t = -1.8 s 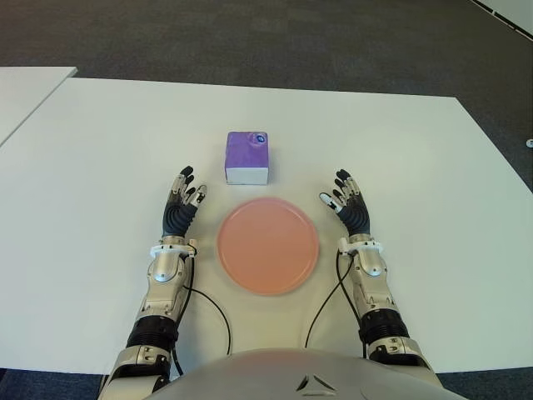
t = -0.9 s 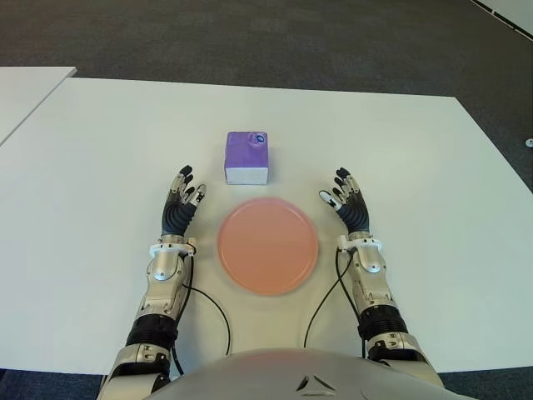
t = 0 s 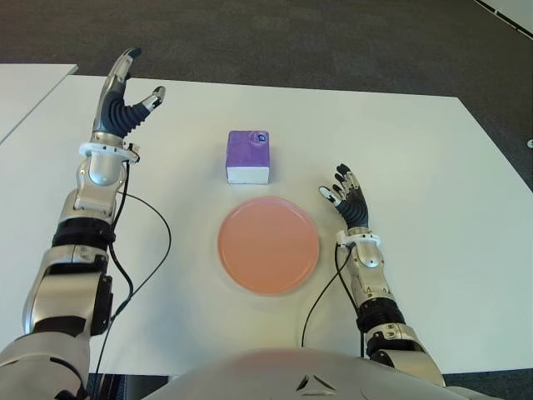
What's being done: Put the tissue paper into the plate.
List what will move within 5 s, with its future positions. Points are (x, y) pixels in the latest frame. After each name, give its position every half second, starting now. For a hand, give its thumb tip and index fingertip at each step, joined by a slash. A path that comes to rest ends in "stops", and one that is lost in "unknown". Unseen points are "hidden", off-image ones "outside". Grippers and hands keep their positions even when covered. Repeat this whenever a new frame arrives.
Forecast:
left robot hand: (162, 88)/(140, 49) (205, 104)/(187, 57) (223, 144)/(216, 107) (237, 168)/(237, 138) (241, 168)/(239, 137) (247, 163)/(246, 130) (252, 155)/(252, 120) (255, 133)/(260, 87) (262, 158)/(272, 112) (261, 179)/(266, 140) (262, 181)/(265, 145)
right robot hand: (320, 188)/(337, 167) (319, 185)/(336, 165) (319, 183)/(337, 164) (319, 181)/(337, 163) (317, 180)/(336, 162) (315, 177)/(333, 161) (315, 177)/(331, 159) stops

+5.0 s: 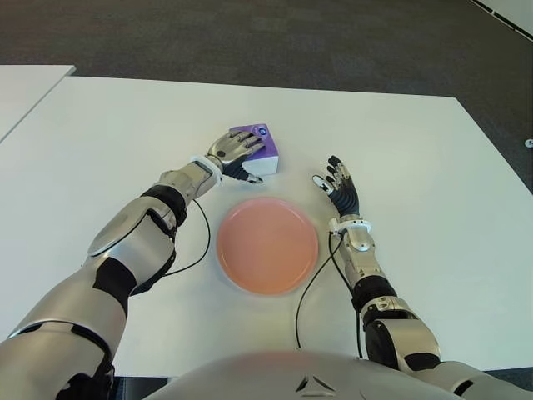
purple tissue pack: (254, 151) (254, 150) (253, 150) (253, 149) (253, 149) (253, 149) (251, 149) (249, 148) (246, 149) (223, 154) (199, 162)
left robot hand: (262, 181)/(265, 145) (263, 174)/(265, 137) (264, 168)/(265, 128) (265, 161)/(265, 119) (265, 161)/(266, 119) (264, 171)/(265, 129) (262, 178)/(260, 140) (262, 178)/(258, 142) (260, 180)/(255, 143) (235, 186)/(232, 148) (208, 197)/(207, 157)
right robot hand: (313, 176)/(329, 158) (313, 177)/(328, 159) (312, 178)/(328, 159) (312, 179)/(327, 160) (311, 179)/(327, 160) (311, 180)/(326, 161) (311, 181)/(326, 162) (310, 182)/(326, 162) (309, 184)/(324, 163) stops

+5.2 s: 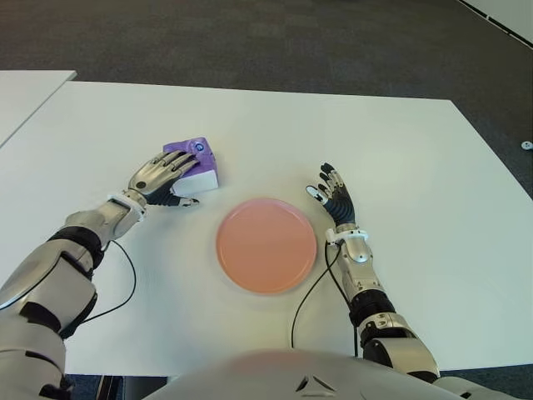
purple tissue pack: (191, 166) (185, 170) (186, 177) (192, 187) (193, 187) (194, 187) (195, 187) (193, 185) stops
left robot hand: (198, 202)/(198, 161) (192, 207)/(193, 165) (191, 215)/(195, 173) (195, 225)/(202, 181) (198, 211)/(203, 163) (200, 196)/(205, 145) (203, 182)/(207, 127) (201, 185)/(208, 139) (199, 188)/(208, 151) (197, 191)/(208, 163) (197, 186)/(205, 155)

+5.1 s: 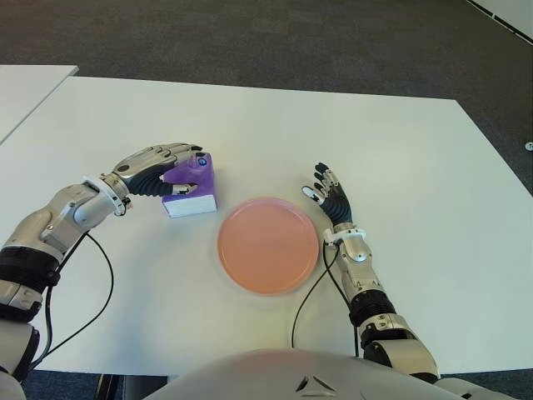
left robot hand: (197, 186)/(205, 154) (197, 186)/(204, 153) (196, 186)/(203, 152) (194, 186)/(199, 152) (196, 188)/(200, 153) (198, 189)/(202, 155) (200, 189)/(203, 155) (202, 186)/(205, 152) (201, 182)/(204, 148) (202, 189)/(207, 155) (202, 206)/(205, 173)

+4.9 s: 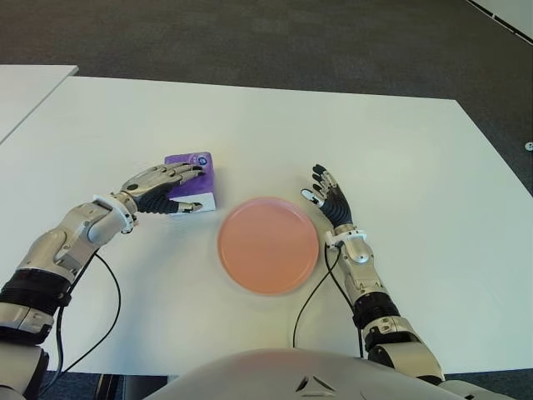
purple tissue pack: (189, 183) (190, 179) (192, 176) (192, 174) (196, 173) stops
left robot hand: (202, 206)/(205, 173) (202, 205)/(207, 173) (203, 205)/(209, 171) (203, 202)/(209, 166) (208, 201)/(211, 164) (212, 199)/(212, 162) (214, 198)/(212, 161) (215, 197)/(212, 160) (214, 196)/(211, 158) (213, 192)/(209, 156) (215, 189)/(209, 156)
right robot hand: (301, 191)/(313, 168) (302, 191)/(313, 168) (301, 192)/(313, 168) (301, 193)/(313, 169) (300, 196)/(314, 171) (300, 199)/(314, 173) (300, 202)/(314, 174) stops

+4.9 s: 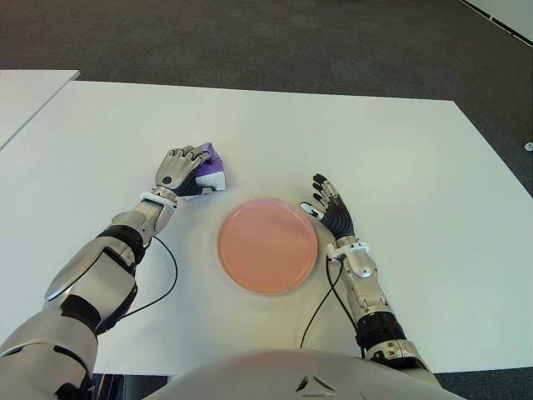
purple tissue pack: (199, 170) (199, 170) (197, 170) (201, 149) (216, 129) (252, 148) (265, 188) (264, 214) (264, 228) (263, 232) (266, 236)
left robot hand: (215, 189)/(209, 156) (215, 188)/(208, 156) (214, 187)/(205, 155) (219, 167)/(208, 130) (235, 152)/(223, 106) (265, 179)/(262, 128) (272, 220)/(280, 172) (270, 242)/(283, 198) (269, 254)/(284, 214) (268, 257)/(284, 218) (272, 261)/(287, 221)
right robot hand: (301, 204)/(314, 177) (301, 203)/(313, 177) (301, 200)/(313, 174) (301, 197)/(313, 171) (302, 194)/(313, 169) (301, 194)/(313, 170) (301, 195)/(313, 169) (301, 195)/(314, 170) (302, 192)/(315, 167) (306, 187)/(318, 165) (311, 181)/(319, 160)

